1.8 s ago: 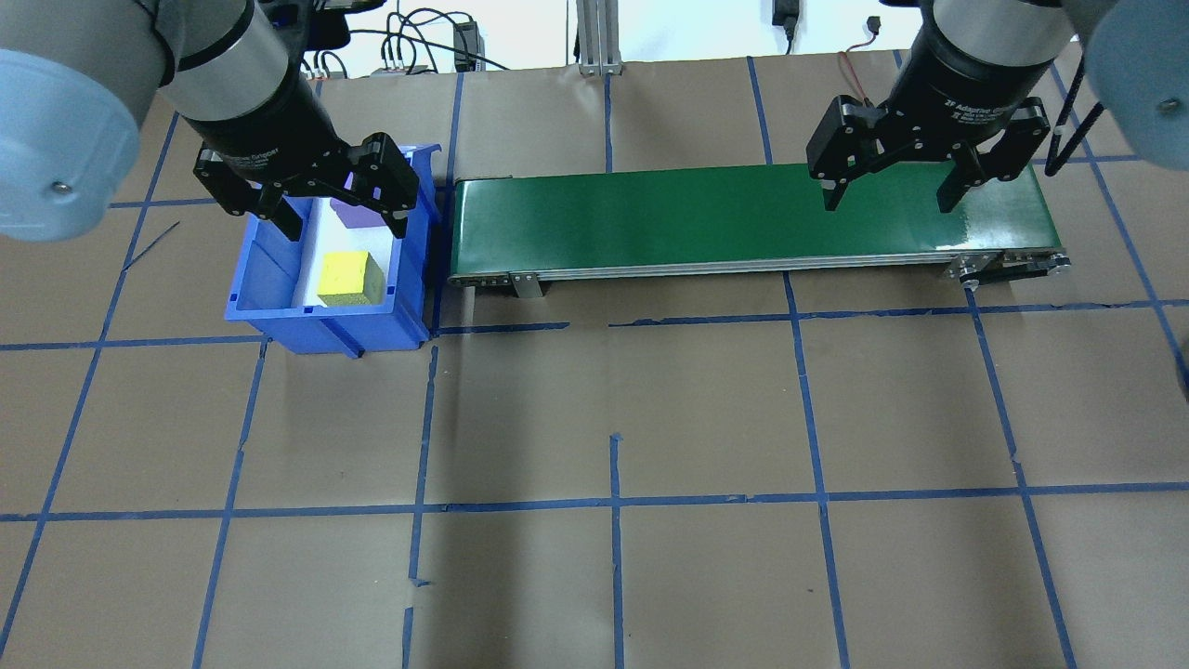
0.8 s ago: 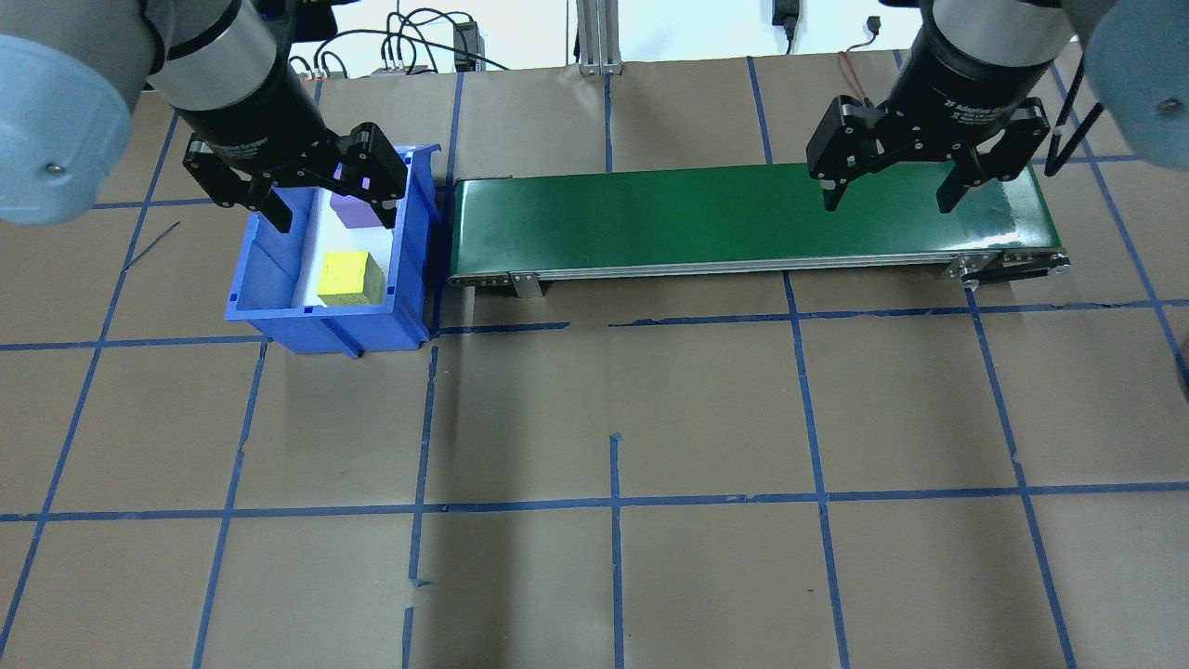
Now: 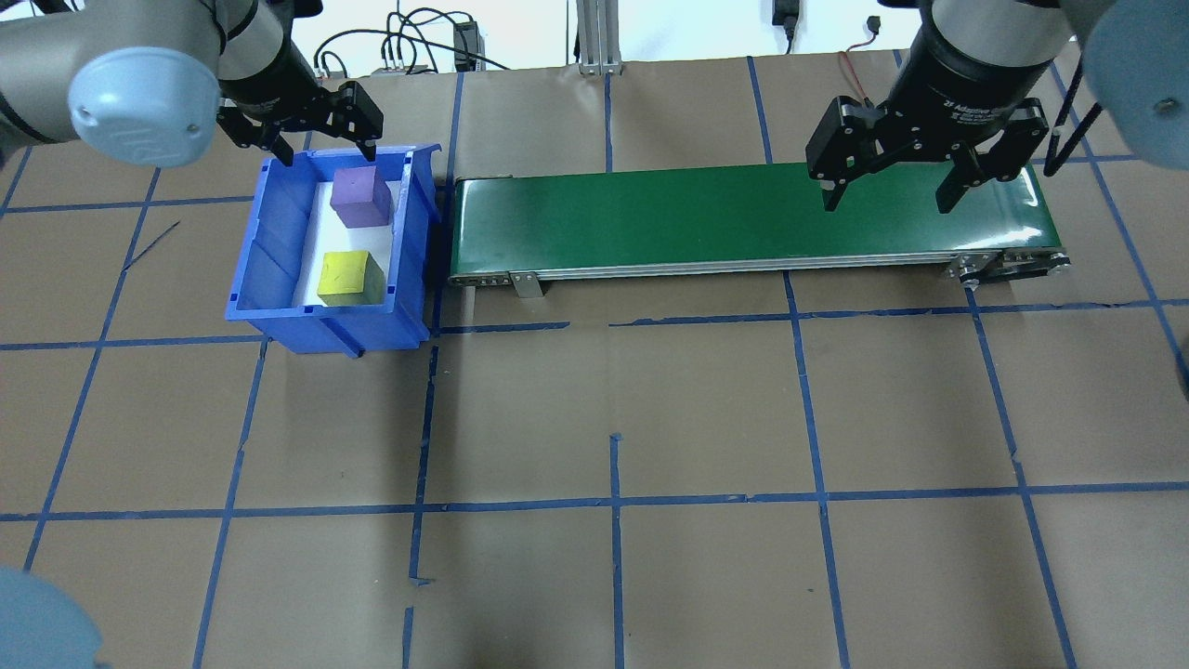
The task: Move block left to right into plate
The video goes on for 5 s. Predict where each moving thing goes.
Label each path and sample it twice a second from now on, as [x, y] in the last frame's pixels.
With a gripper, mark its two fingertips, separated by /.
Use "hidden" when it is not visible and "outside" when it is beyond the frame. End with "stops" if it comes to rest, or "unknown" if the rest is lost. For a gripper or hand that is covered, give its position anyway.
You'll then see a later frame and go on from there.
purple block: [360, 197] [360, 197] [360, 197] [360, 197] [357, 191] [340, 152] [444, 154] [484, 185] [515, 210] [538, 208] [561, 207]
left gripper: [288, 164]/[372, 158] [306, 158]/[380, 153] [325, 172]/[392, 166] [332, 183]/[396, 181] [328, 179]/[385, 182] [308, 141]/[368, 147] [412, 140]/[472, 147] [438, 163]/[506, 166] [429, 182]/[504, 181] [342, 194]/[420, 190] [307, 261]/[378, 258]
right gripper: [829, 208]/[944, 210] [829, 208]/[944, 210] [829, 208]/[944, 210] [829, 208]/[944, 210] [829, 208]/[944, 210] [829, 208]/[944, 210] [829, 208]/[944, 210] [829, 208]/[944, 210] [831, 207]/[946, 210] [845, 201]/[960, 206] [879, 182]/[987, 195]

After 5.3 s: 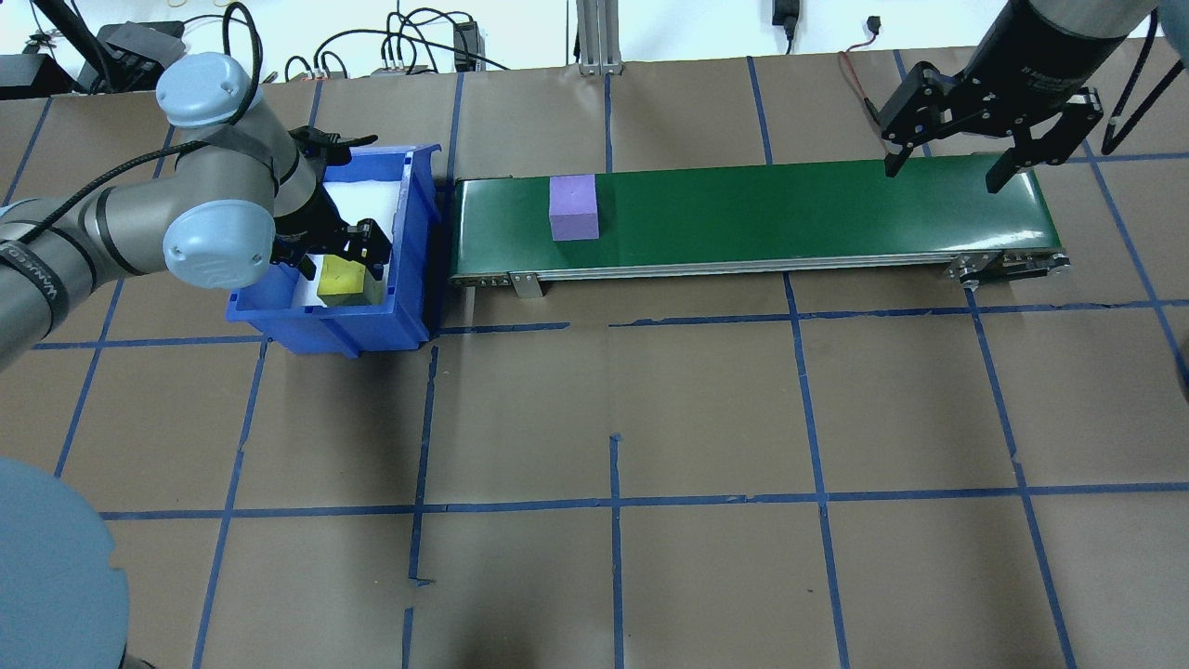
purple block: [574, 206] [597, 206] [621, 204] [636, 204] [670, 203] [695, 202] [721, 201] [746, 200] [772, 198] [798, 196] [823, 195]
yellow block: [349, 281] [344, 275] [329, 241] [357, 174] [496, 188] [511, 204] [528, 207] [552, 205] [577, 204] [603, 203] [628, 202]
left gripper: [310, 279]/[379, 277] [313, 275]/[372, 280] [297, 228]/[357, 239] [320, 159]/[389, 170] [463, 173]/[523, 186] [475, 191]/[536, 198] [459, 176]/[533, 179] [401, 195]/[494, 193] [338, 231]/[444, 226] [303, 216]/[410, 211] [281, 211]/[389, 203]
right gripper: [890, 175]/[990, 191] [942, 161]/[1034, 175] [964, 166]/[1048, 177] [964, 172]/[1044, 182] [963, 179]/[1034, 188] [957, 185]/[1027, 194] stops

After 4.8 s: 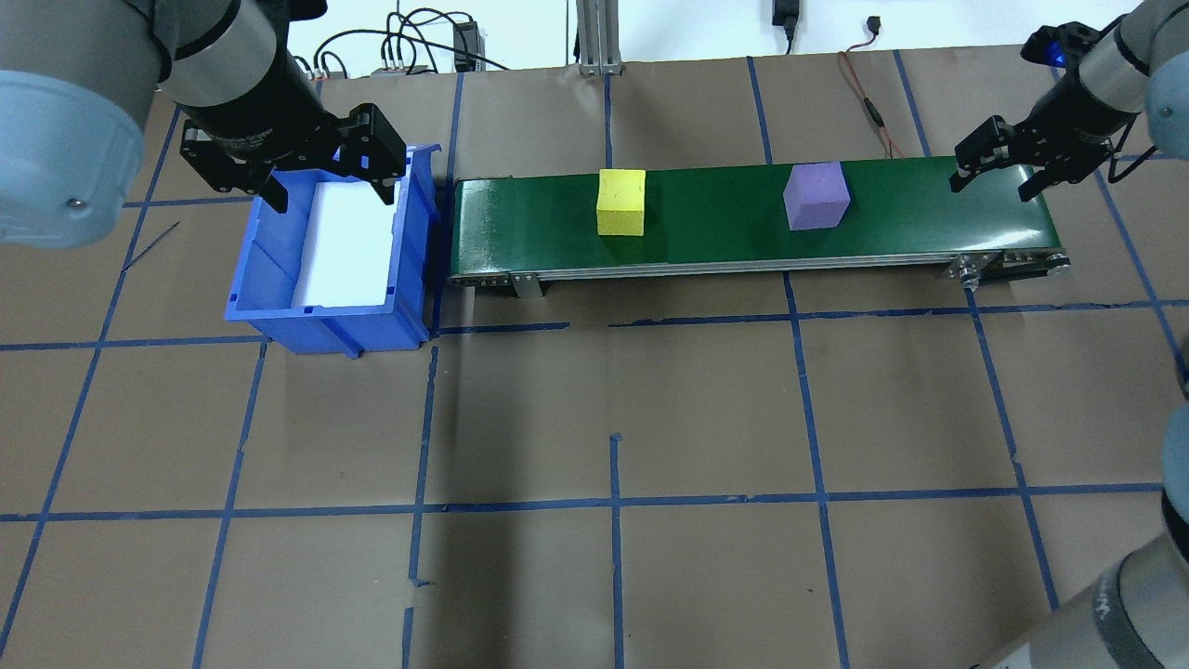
purple block: [816, 195] [841, 195] [867, 194] [893, 192] [919, 191] [944, 191] [965, 191] [984, 190] [1072, 199] hidden hidden
yellow block: [621, 203] [646, 200] [672, 199] [697, 199] [722, 197] [746, 196] [766, 195] [788, 194] [821, 192] [849, 191] [873, 190]
right gripper: [955, 190]/[1024, 199] [954, 190]/[1023, 200] [952, 194]/[1020, 204] [944, 183]/[1011, 194] [942, 171]/[1009, 179] [940, 175]/[1004, 182] [940, 180]/[1006, 184] [955, 183]/[1021, 175] [1047, 195]/[1110, 177] outside outside

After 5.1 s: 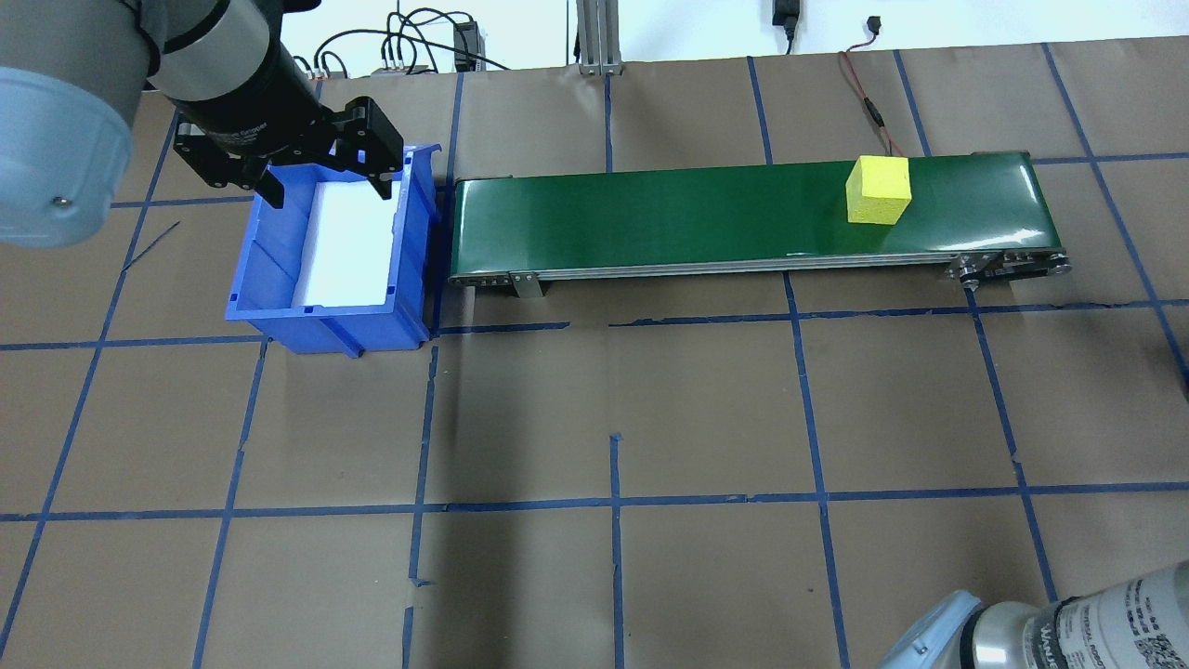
yellow block: [879, 190] [905, 189] [931, 187] [957, 186] [974, 186] [1007, 184] [1026, 184] [1067, 201] [1139, 234] hidden hidden
right gripper: outside outside outside [1038, 175]/[1111, 188] [1013, 162]/[1083, 183] [988, 151]/[1054, 178] [988, 166]/[1065, 178] [1040, 193]/[1108, 189] [1111, 227]/[1182, 212] outside outside

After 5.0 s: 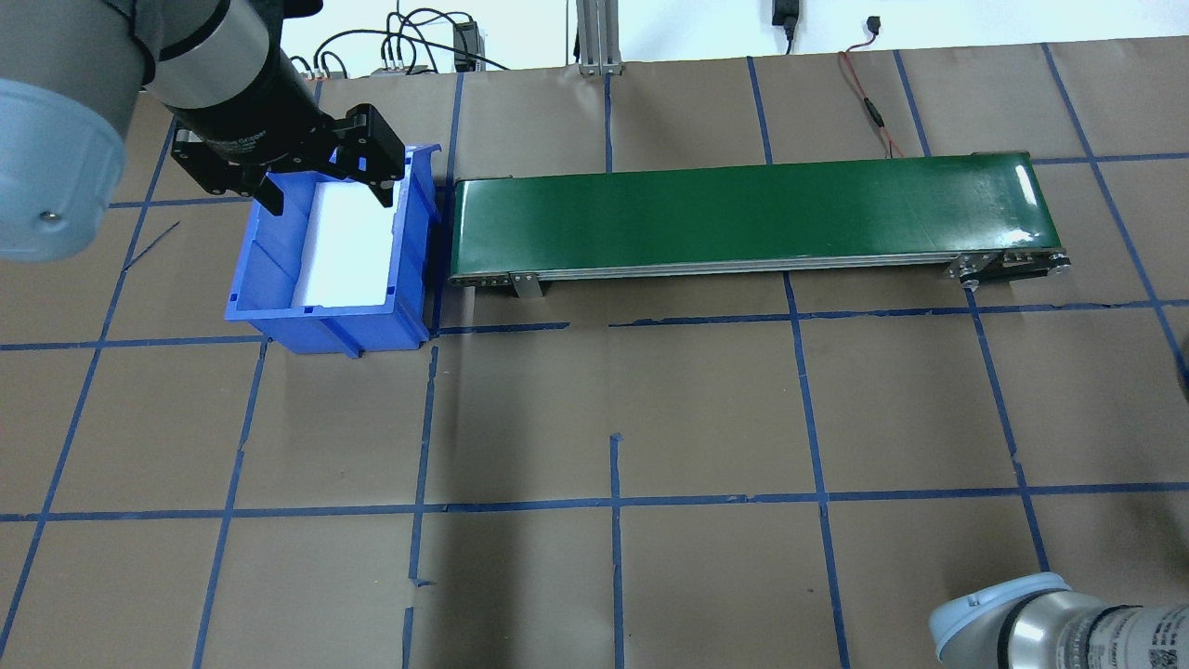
right gripper: outside outside outside outside [1052, 218]/[1169, 210] [888, 176]/[1007, 176] [819, 169]/[937, 171] [803, 157]/[919, 160] [806, 156]/[921, 161] [814, 161]/[930, 167] [818, 166]/[935, 172]

